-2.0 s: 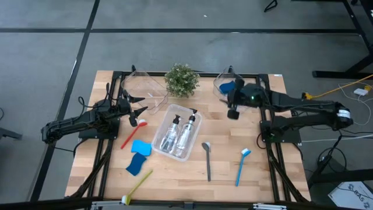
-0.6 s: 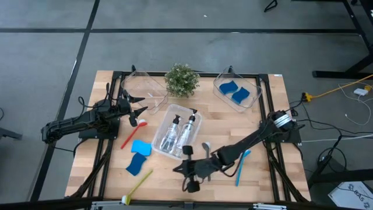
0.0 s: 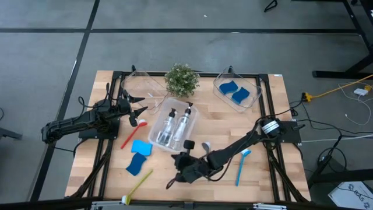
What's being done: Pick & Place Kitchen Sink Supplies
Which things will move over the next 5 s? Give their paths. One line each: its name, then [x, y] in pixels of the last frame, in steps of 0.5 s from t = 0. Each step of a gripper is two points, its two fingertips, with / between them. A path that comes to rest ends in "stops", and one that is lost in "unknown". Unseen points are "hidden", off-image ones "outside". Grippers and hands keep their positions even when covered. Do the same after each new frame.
translucent plastic tub: [174, 125] [175, 115] stops
short clear pump bottle: [167, 128] [170, 119] stops
tall clear pump bottle: [181, 126] [183, 115] stops
robot's left gripper: [145, 99]/[148, 106] [145, 99]/[148, 106] [145, 99]/[148, 106] [145, 99]/[148, 106] [145, 102]/[143, 108] [143, 107]/[139, 112] [145, 132]/[139, 140] [146, 143]/[143, 152] [146, 141]/[144, 150] stops
robot's right gripper: [171, 155]/[171, 155] [181, 138]/[181, 138] [186, 140]/[186, 139] [212, 150]/[212, 150] [220, 148]/[220, 148] [218, 142]/[218, 141] [221, 125]/[221, 125] [217, 128]/[217, 128] stops

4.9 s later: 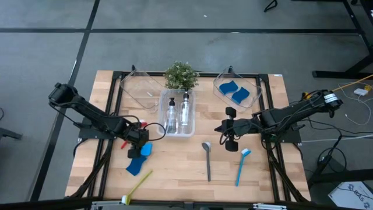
robot's left gripper: [143, 140]/[143, 148] [143, 144]/[143, 146] [144, 145]/[144, 145] [150, 139]/[150, 139] [156, 133]/[156, 133] [160, 132]/[160, 132] [154, 145]/[154, 145] [148, 148]/[148, 151] [149, 148]/[148, 154] [147, 147]/[147, 153] [148, 151]/[147, 157]
robot's right gripper: [215, 130]/[215, 130] [215, 130]/[215, 130] [212, 131]/[212, 128] [205, 129]/[205, 123] [194, 124]/[195, 118] [184, 130]/[184, 124] [183, 131]/[183, 124] [183, 131]/[183, 125] stops

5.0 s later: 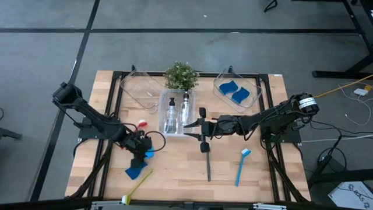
light blue sponge: [143, 151] [146, 149] [148, 146] [147, 145] [149, 148] [158, 150] [169, 151] [178, 149] [181, 148] [183, 145] [183, 144]
robot's left gripper: [148, 151]/[147, 157] [149, 152]/[148, 158] [152, 147]/[152, 151] [152, 150]/[152, 150] [152, 153]/[152, 153] [156, 163]/[156, 163] [169, 157]/[169, 157] [176, 153]/[176, 153] [180, 149]/[180, 149] stops
robot's right gripper: [184, 133]/[184, 127] [184, 133]/[184, 127] [184, 133]/[184, 127] [184, 133]/[184, 127] [184, 132]/[184, 126] [184, 135]/[184, 129] [185, 143]/[184, 136] [187, 147]/[185, 141] [188, 147]/[185, 141] [187, 146]/[187, 146] [187, 147]/[187, 146]

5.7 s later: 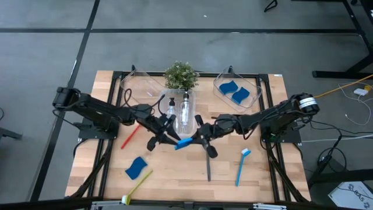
light blue sponge: [184, 143] [194, 122] [216, 95] [233, 82] [232, 82] [232, 81] [228, 82] [226, 84] [227, 84] stops
robot's left gripper: [181, 140]/[178, 143] [177, 132]/[177, 136] [176, 138]/[175, 142] stops
robot's right gripper: [186, 143]/[186, 143] [194, 124]/[194, 124] [214, 94]/[214, 94] [239, 85]/[240, 85] [238, 85]/[239, 85] [233, 81]/[233, 81] [229, 80]/[229, 80] [227, 83]/[227, 83] [229, 82]/[231, 82] [228, 83]/[234, 82] [228, 87]/[236, 85]

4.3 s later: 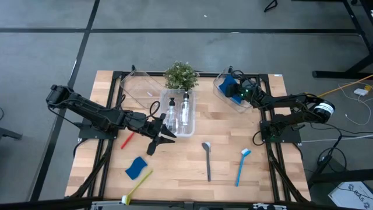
dark blue sponge: [136, 168] [136, 168] [136, 168] [136, 168] [136, 168] [136, 168] [136, 168] [136, 168] [136, 168] [140, 166] [149, 159]
robot's left gripper: [176, 137]/[175, 141] [176, 137]/[175, 141] [176, 137]/[175, 141] [176, 138]/[175, 142] [171, 140]/[169, 144] [158, 157]/[156, 161] [139, 162]/[140, 165] [133, 167]/[135, 170] [132, 166]/[133, 169] [137, 166]/[137, 166] [146, 157]/[146, 157]
robot's right gripper: [229, 83]/[233, 83] [228, 85]/[235, 83] [229, 88]/[236, 85] [227, 91]/[234, 89] [220, 96]/[226, 91] [212, 105]/[217, 98] [209, 115]/[213, 107] [207, 119]/[210, 110] stops

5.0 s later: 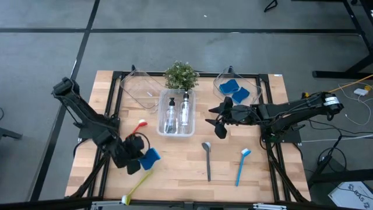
dark blue sponge: [149, 159] [157, 165] [165, 172] [166, 172] [167, 170] [167, 169] [175, 161] [185, 144] [203, 118] [227, 98] [230, 90]
robot's left gripper: [146, 157]/[146, 157] [155, 165]/[154, 165] [161, 169]/[161, 169] [163, 168]/[163, 168] [164, 166]/[164, 166] [166, 165]/[165, 165] [171, 159]/[168, 163] [175, 152]/[174, 156] [177, 144]/[177, 147] [177, 145]/[177, 148] [175, 149]/[175, 151]
robot's right gripper: [206, 120]/[209, 111] [200, 135]/[197, 124] [189, 148]/[185, 137] [179, 164]/[173, 155] [175, 167]/[172, 162] [174, 165]/[173, 164] [179, 162]/[179, 162] [189, 140]/[189, 140] [208, 118]/[208, 118] [232, 100]/[232, 99] [248, 90]/[248, 90]

